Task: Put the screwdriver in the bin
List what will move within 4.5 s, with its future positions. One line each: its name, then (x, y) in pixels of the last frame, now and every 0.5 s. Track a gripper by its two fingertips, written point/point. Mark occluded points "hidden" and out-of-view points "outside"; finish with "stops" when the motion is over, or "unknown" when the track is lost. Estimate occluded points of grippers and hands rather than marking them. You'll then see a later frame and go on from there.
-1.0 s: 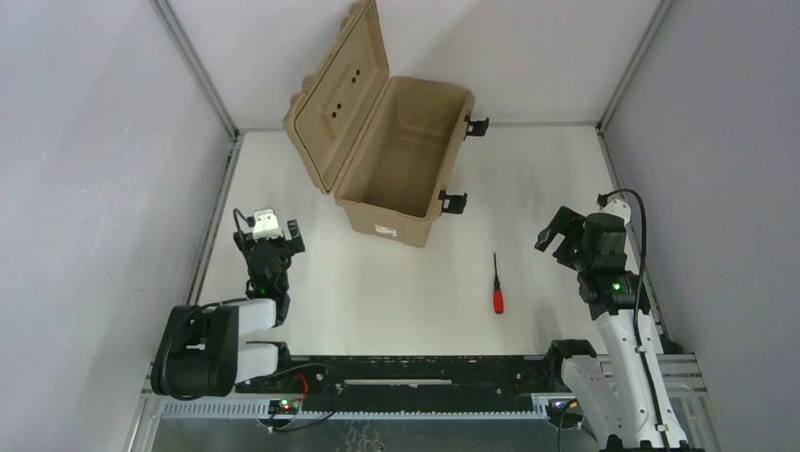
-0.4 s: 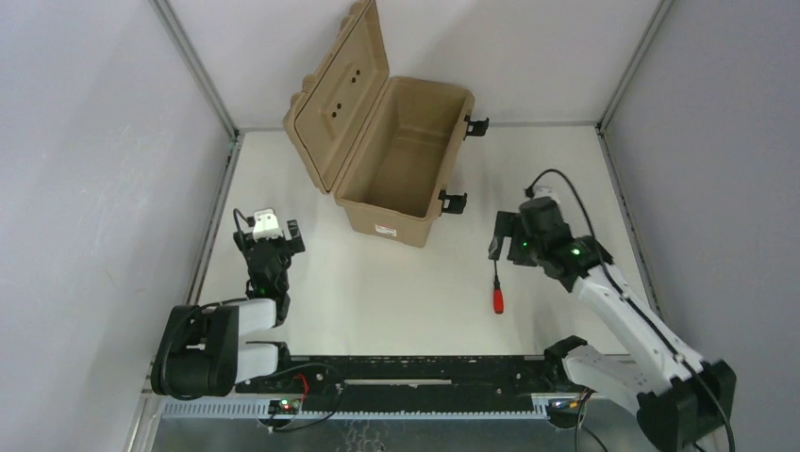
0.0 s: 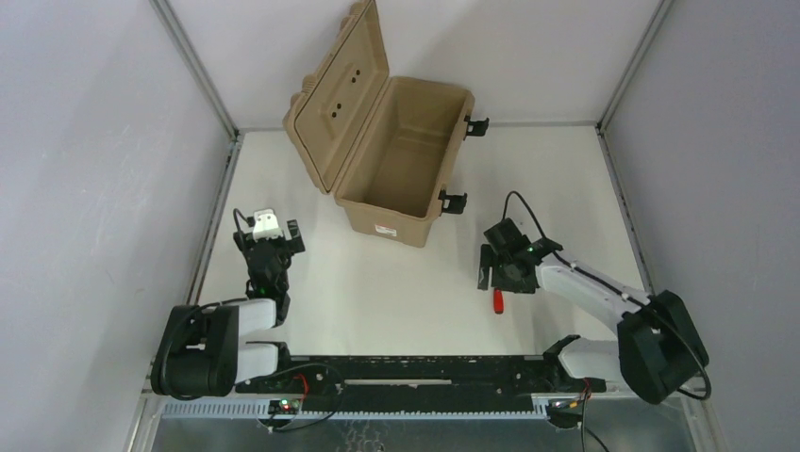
red-handled screwdriver: (498, 283) (499, 275) (509, 236) (487, 152) (409, 137) (406, 161) (394, 184) (382, 186) stops
right gripper: (482, 287)/(506, 288) (493, 281)/(504, 283) (502, 243)/(512, 247) (480, 162)/(490, 166) (404, 146)/(414, 148) (400, 166)/(412, 168) (395, 158)/(418, 164) (454, 152)/(476, 160) (541, 169)/(562, 178) (555, 176)/(576, 186)

